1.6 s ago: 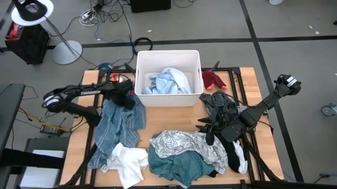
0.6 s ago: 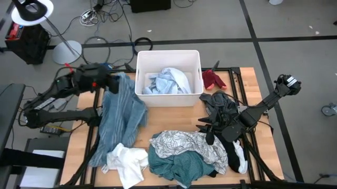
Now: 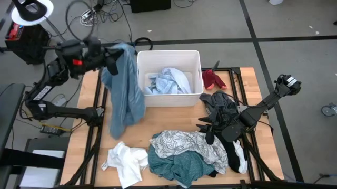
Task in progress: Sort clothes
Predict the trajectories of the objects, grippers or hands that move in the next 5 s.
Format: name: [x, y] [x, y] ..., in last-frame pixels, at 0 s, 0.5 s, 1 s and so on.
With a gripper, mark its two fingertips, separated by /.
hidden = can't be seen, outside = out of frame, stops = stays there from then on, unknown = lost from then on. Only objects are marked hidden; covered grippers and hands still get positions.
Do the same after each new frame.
blue striped shirt: [124, 90] [139, 80] [154, 69] [164, 69] [165, 85] [165, 88] [165, 87] [165, 86] [166, 85] stops
robot's left gripper: [125, 48]/[125, 48] [134, 5]/[134, 5] outside [162, 36]/[162, 36] [163, 67]/[163, 67] [163, 75]/[164, 77] [163, 66]/[166, 70] [164, 69]/[166, 73] [161, 80]/[162, 81] [159, 85]/[159, 85] [159, 88]/[159, 88]

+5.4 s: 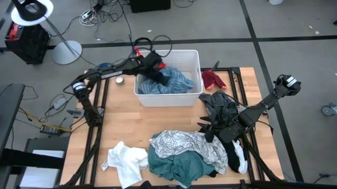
robot's left gripper: [163, 77]/[163, 77] [156, 67]/[156, 67] [149, 80]/[149, 80] [141, 105]/[141, 105] [136, 114]/[136, 114] [140, 120]/[140, 120] [141, 124]/[141, 124] stops
robot's right gripper: [198, 123]/[200, 118] [198, 123]/[200, 118] [198, 123]/[200, 118] [197, 125]/[199, 120] [197, 126]/[198, 121] [197, 127]/[198, 122] [208, 112]/[211, 109] [216, 110]/[222, 106] [216, 114]/[220, 111] [217, 110]/[217, 110] [220, 97]/[220, 97]

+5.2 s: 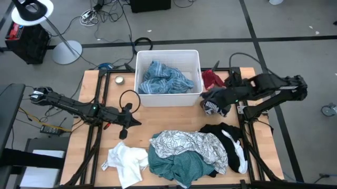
dark gray underwear: [216, 102] [216, 91] [209, 77] [199, 61] [187, 62] [183, 75] [183, 83] stops
robot's right gripper: [223, 92]/[223, 92] [223, 79]/[223, 79] [214, 55]/[214, 55] [205, 30]/[205, 30] [184, 37]/[185, 37] [180, 69]/[180, 69] [172, 82]/[173, 82] [172, 90]/[174, 89] [173, 77]/[178, 72] [190, 71]/[195, 66] [203, 87]/[207, 81]

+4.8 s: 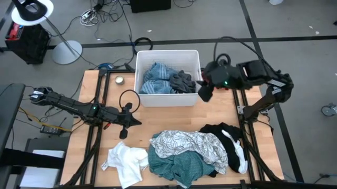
black underwear: [220, 132] [220, 132] [220, 132] [220, 132] [220, 132] [220, 132] [219, 132] [215, 128] [209, 112] [209, 101] [206, 86]
black garment: [225, 154] [225, 154] [225, 154] [225, 154] [225, 154] [225, 154] [225, 154] [225, 150] [222, 143] stops
white sock: [237, 152] [237, 152] [237, 152] [237, 152] [237, 152] [237, 152] [237, 152] [236, 145] [231, 132] [229, 131] [227, 130]
robot's right gripper: [197, 81]/[202, 75] [204, 93]/[208, 87] [216, 108]/[220, 103] [222, 121]/[227, 117] [217, 128]/[221, 125] [218, 129]/[219, 129] [215, 129]/[215, 129] [214, 121]/[214, 121] [215, 103]/[215, 103] [214, 88]/[214, 88] [212, 69]/[212, 69]

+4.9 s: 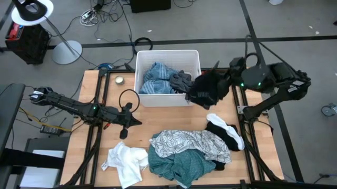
black underwear: [207, 90] [201, 73] [189, 62] [177, 65] [175, 73] stops
robot's right gripper: [213, 73]/[213, 73] [209, 52]/[209, 52] [191, 39]/[191, 39] [180, 49]/[180, 49] [170, 70]/[170, 70] [170, 85]/[171, 85] [170, 79]/[173, 77] [176, 69]/[180, 66] [186, 87]/[188, 83] [190, 114]/[191, 109] [201, 128]/[203, 124]

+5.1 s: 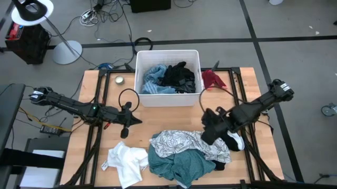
black garment: [222, 143] [222, 143] [222, 143] [222, 143] [219, 135] [217, 127] [214, 118] [208, 108] [197, 95] [188, 82] [181, 68]
white sock: [227, 130] [227, 130] [227, 130] [227, 130] [221, 123] [214, 117] [201, 112] [191, 110] stops
robot's right gripper: [204, 128]/[206, 124] [218, 128]/[221, 126] [220, 132]/[224, 130] [220, 137]/[222, 136] [223, 131]/[223, 131] [224, 117]/[224, 117] [218, 106]/[218, 106] [213, 97]/[213, 97] [200, 80]/[200, 80] [193, 53]/[193, 53] [180, 42]/[180, 42]

